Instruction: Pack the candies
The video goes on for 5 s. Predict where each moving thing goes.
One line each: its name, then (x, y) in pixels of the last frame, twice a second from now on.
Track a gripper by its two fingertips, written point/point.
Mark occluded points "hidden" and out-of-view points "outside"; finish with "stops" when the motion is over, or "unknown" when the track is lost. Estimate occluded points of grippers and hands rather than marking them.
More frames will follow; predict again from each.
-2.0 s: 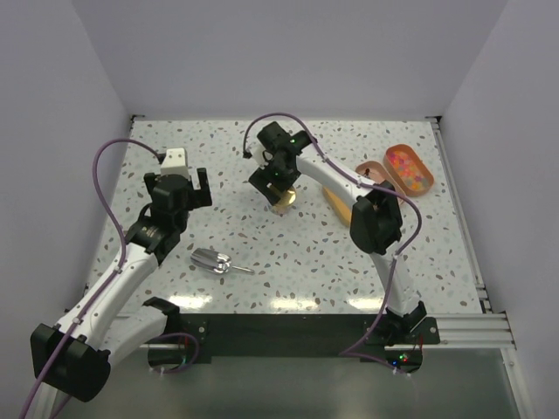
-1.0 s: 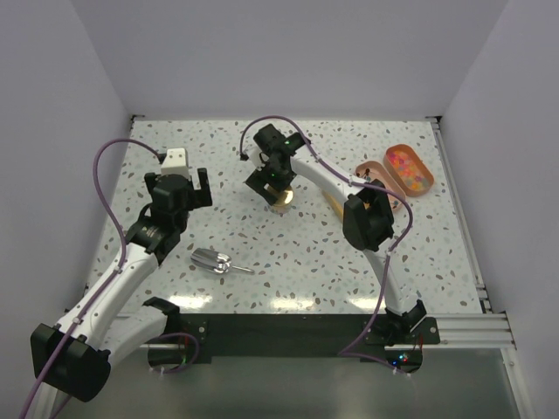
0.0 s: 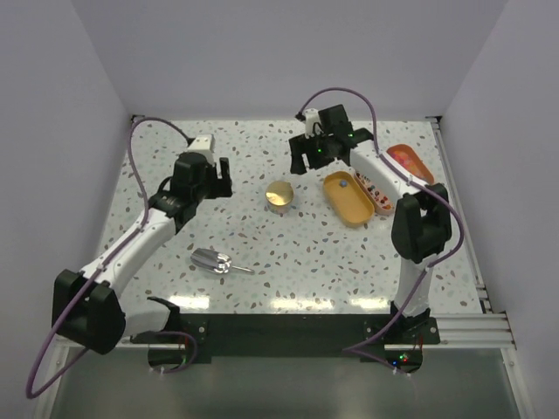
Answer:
robot's left gripper: (206, 182)/(230, 182) (250, 186)/(263, 185) (263, 186)/(271, 185) (268, 188)/(272, 187) (265, 213)/(270, 212) (255, 224)/(270, 222) (268, 206)/(278, 205) (263, 207)/(276, 205) (264, 180)/(292, 186) (272, 191)/(298, 202) (274, 192)/(299, 204)
robot's right gripper: (291, 172)/(308, 164) (286, 178)/(298, 176) (287, 182)/(292, 183) (286, 185)/(290, 185) (295, 208)/(298, 209) (293, 214)/(306, 214) (288, 203)/(300, 203) (291, 206)/(302, 206) (309, 208)/(329, 206) (318, 227)/(340, 225) (319, 230)/(341, 227)

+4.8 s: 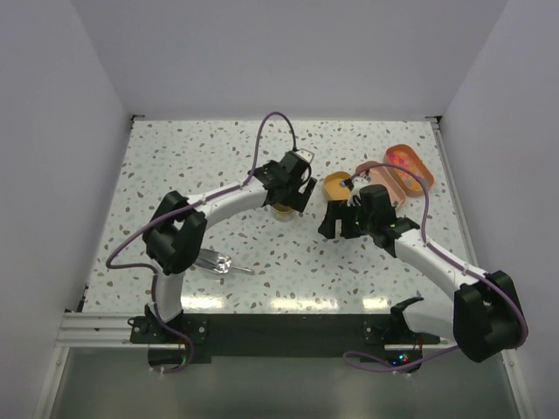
robot's left gripper: (274, 192)/(300, 204) (275, 200)/(295, 211) (261, 219)/(289, 230) (248, 220)/(273, 228) (259, 210)/(283, 223) (268, 204)/(291, 217) (272, 203)/(293, 217) (274, 204)/(293, 217) (277, 211)/(296, 225) stops
robot's right gripper: (319, 230)/(341, 227) (319, 228)/(341, 226) (319, 230)/(340, 227) (304, 195)/(325, 188) (293, 195)/(312, 189) (288, 192)/(307, 186) (285, 191)/(301, 185) (287, 191)/(291, 189) (298, 205)/(299, 204) (295, 203)/(301, 201) (282, 199)/(287, 196)

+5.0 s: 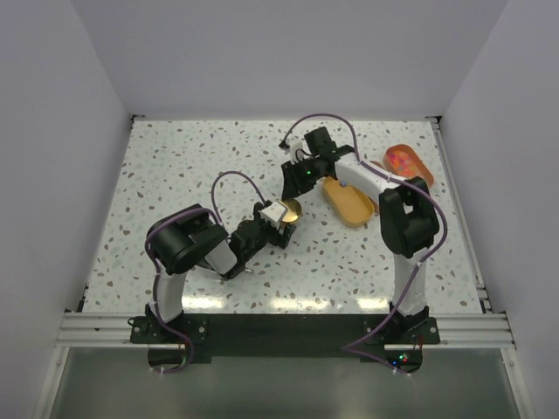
robot's right gripper: (282, 199)/(287, 196) (303, 215)/(305, 214) (296, 199)/(304, 196) (282, 202)/(287, 199) (303, 214)/(306, 212) (304, 219)/(311, 217) (284, 200)/(290, 197) (297, 206)/(299, 204) (305, 244)/(308, 243) (287, 193)/(295, 189) (285, 200)/(289, 197)

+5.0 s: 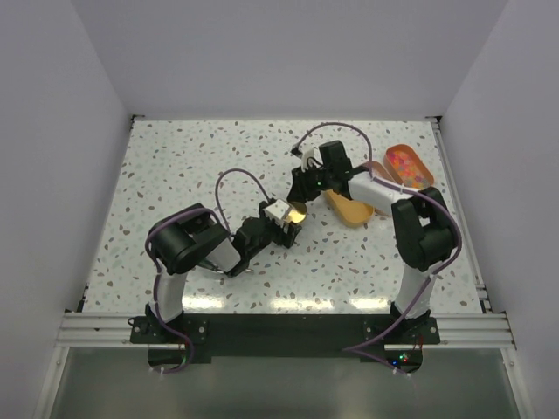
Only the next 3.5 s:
jar with gold lid: (293, 216) (297, 217) (298, 217) (292, 204) stops
robot's left gripper: (282, 212)/(300, 225) (287, 216)/(304, 230) (286, 217)/(303, 228) (269, 208)/(290, 217) (262, 208)/(287, 219) (215, 180)/(249, 181) (139, 196)/(176, 186) (133, 202)/(170, 190)
robot's right gripper: (287, 201)/(290, 198) (297, 204)/(300, 203) (299, 201)/(302, 200) (281, 193)/(298, 189) (316, 168)/(344, 163) (384, 182)/(422, 186) (427, 215)/(467, 224) (425, 215)/(466, 222)

